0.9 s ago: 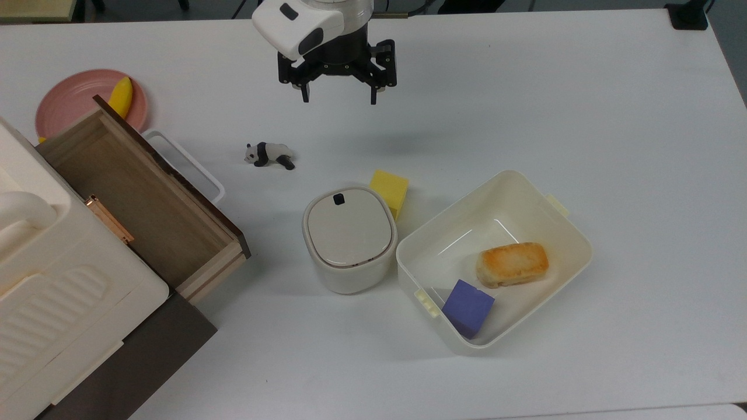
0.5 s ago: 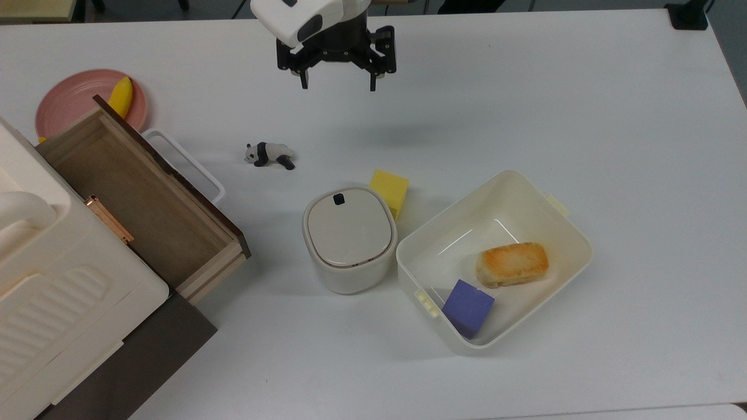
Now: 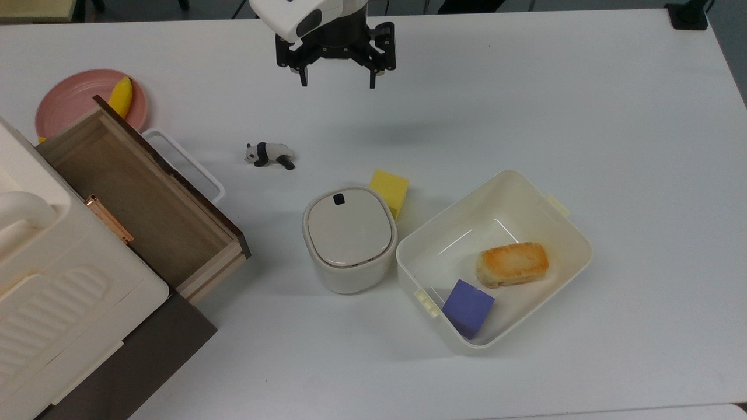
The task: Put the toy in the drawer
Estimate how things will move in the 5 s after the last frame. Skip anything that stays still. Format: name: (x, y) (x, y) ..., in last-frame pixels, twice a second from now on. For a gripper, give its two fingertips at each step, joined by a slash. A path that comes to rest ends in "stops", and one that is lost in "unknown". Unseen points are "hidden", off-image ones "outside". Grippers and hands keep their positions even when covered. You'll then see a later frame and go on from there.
panda toy: (271, 155) (271, 155) (271, 155) (271, 155) (262, 155) (255, 154) (212, 156) (152, 180) (169, 214) (180, 223) (179, 222)
gripper: (307, 80)/(369, 82) (278, 108)/(336, 105) (257, 142)/(302, 125) (252, 167)/(286, 146) (262, 163)/(276, 153) (258, 161)/(272, 151) (225, 152)/(245, 144) (132, 179)/(158, 177) (120, 193)/(174, 187) (208, 155)/(271, 154) (271, 117)/(332, 124)

